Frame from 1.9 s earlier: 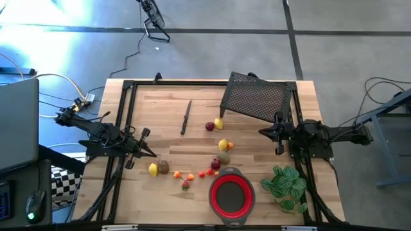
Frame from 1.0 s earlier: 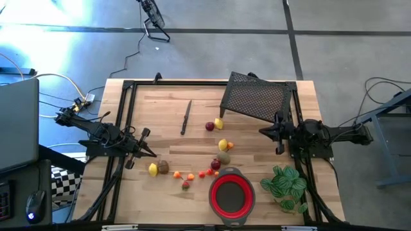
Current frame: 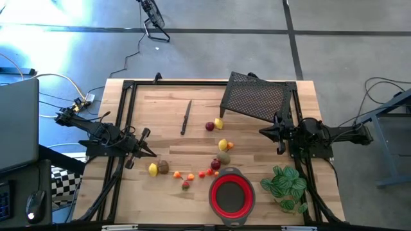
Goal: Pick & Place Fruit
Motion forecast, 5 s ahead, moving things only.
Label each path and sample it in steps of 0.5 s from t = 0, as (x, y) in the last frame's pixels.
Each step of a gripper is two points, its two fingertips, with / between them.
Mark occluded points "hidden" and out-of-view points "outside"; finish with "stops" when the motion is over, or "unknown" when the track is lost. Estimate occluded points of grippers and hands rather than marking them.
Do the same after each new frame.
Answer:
robot's left gripper: (157, 157)/(157, 157) (157, 156)/(157, 156) (159, 136)/(159, 136) (159, 133)/(159, 133) (157, 129)/(157, 129) stops
robot's right gripper: (260, 131)/(260, 131) (260, 130)/(260, 130) (260, 125)/(260, 124) (262, 122)/(262, 122) (261, 121)/(261, 121) (253, 121)/(253, 121) (244, 126)/(244, 126) (240, 135)/(240, 135) (242, 141)/(242, 141) (246, 149)/(246, 149) (246, 156)/(246, 156)

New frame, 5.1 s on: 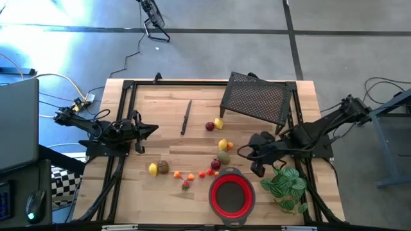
robot's right gripper: (247, 158)/(247, 158) (252, 160)/(254, 157) (247, 166)/(254, 156) (247, 170)/(254, 160) (246, 171)/(252, 162) (243, 177)/(249, 167) (244, 186)/(248, 177) (245, 186)/(249, 177) (243, 186)/(247, 176) (240, 189)/(244, 179) (241, 187)/(244, 181)

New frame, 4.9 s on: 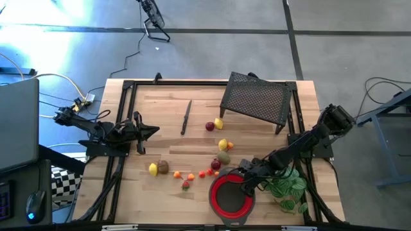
red and grey colander: (232, 196) (232, 196) (235, 199) (237, 201) (237, 202) (238, 193) (236, 183) (236, 160) (236, 134) (242, 109) (255, 90)
robot's right gripper: (241, 187)/(244, 181) (242, 185)/(243, 182) (242, 184)/(242, 184) (242, 184)/(242, 184) (242, 185)/(242, 185) (245, 175)/(245, 175) (243, 167)/(243, 167) (240, 154)/(240, 154) (245, 124)/(245, 124) (257, 100)/(257, 100) (273, 87)/(273, 87)

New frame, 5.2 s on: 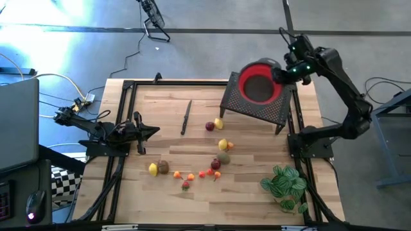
red and grey colander: (260, 83) (250, 81) (248, 78) (249, 77) (249, 79) stops
robot's right gripper: (275, 83)/(275, 83) (261, 81)/(261, 81) (262, 76)/(262, 76) (262, 76)/(262, 76) (262, 82)/(262, 82) (260, 75)/(261, 76) (262, 71)/(267, 71) (269, 66)/(274, 66) (283, 77)/(284, 77) (275, 95)/(275, 95) (263, 105)/(263, 105)

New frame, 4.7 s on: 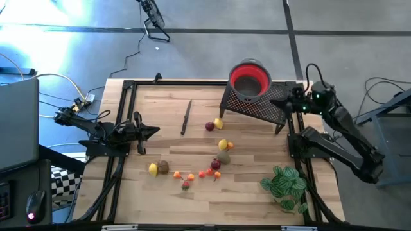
robot's right gripper: (270, 100)/(270, 100) (260, 109)/(260, 109) (252, 120)/(252, 120) (246, 127)/(246, 127) (245, 129)/(245, 129) (245, 129)/(245, 129) (245, 129)/(245, 129) (245, 129)/(245, 129) (245, 129)/(245, 129) (242, 129)/(242, 129) (243, 135)/(243, 135)

